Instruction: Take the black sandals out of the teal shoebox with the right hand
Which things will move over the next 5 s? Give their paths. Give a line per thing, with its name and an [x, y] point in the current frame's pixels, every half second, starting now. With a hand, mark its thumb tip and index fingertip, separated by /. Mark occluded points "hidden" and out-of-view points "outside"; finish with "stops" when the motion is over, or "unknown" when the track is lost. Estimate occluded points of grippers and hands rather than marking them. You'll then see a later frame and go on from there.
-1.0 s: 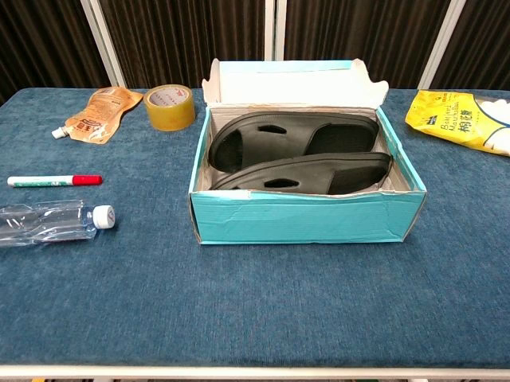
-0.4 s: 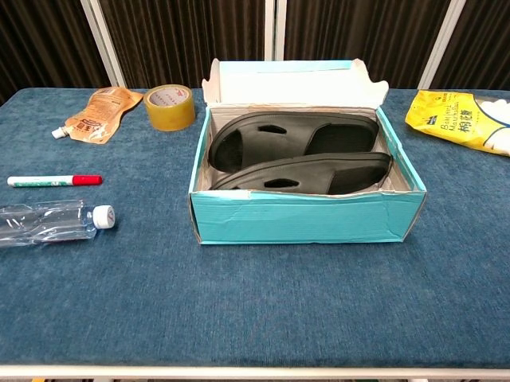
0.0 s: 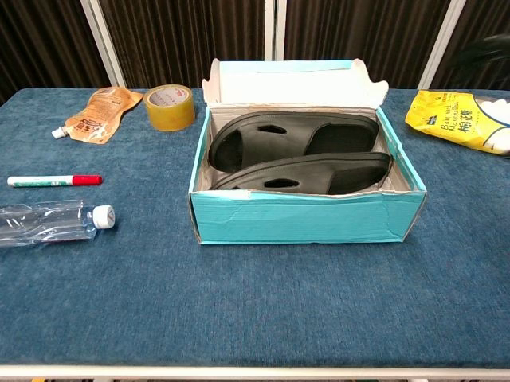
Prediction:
black slide sandal: [303, 180] [303, 180] [303, 180] [303, 174] [320, 134] [365, 54] [452, 73] [457, 117] [420, 132] [409, 138] [408, 138]
right robot hand: [503, 154]/[457, 59] [355, 174]/[294, 126] [339, 189]/[300, 158] [339, 172]/[305, 151] [359, 128]/[326, 103] [412, 55]/[386, 17] outside [481, 131]/[488, 118] [457, 152]/[452, 127] [482, 157]/[470, 119] [478, 141]/[437, 76]

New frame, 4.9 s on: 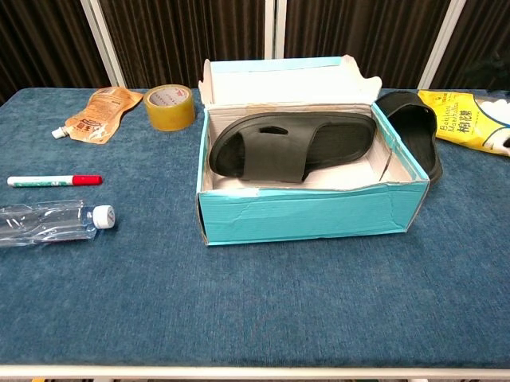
black slide sandal: [291, 146] [291, 146] [291, 146] [291, 146] [291, 148] [283, 138] [257, 95] [223, 57] [236, 193] [245, 261] [278, 275]
teal shoebox: [303, 158] [303, 158] [303, 158] [303, 158] [307, 164] [299, 166] [289, 165] [285, 163] stops
right robot hand: [504, 144]/[462, 76] [376, 130]/[338, 80] [333, 142]/[284, 102] [324, 151]/[280, 114] [317, 137]/[284, 115] [315, 126]/[276, 105] [307, 85]/[269, 57] [308, 46]/[266, 16] [333, 169]/[260, 141] [319, 234]/[254, 209] [325, 255]/[267, 235]

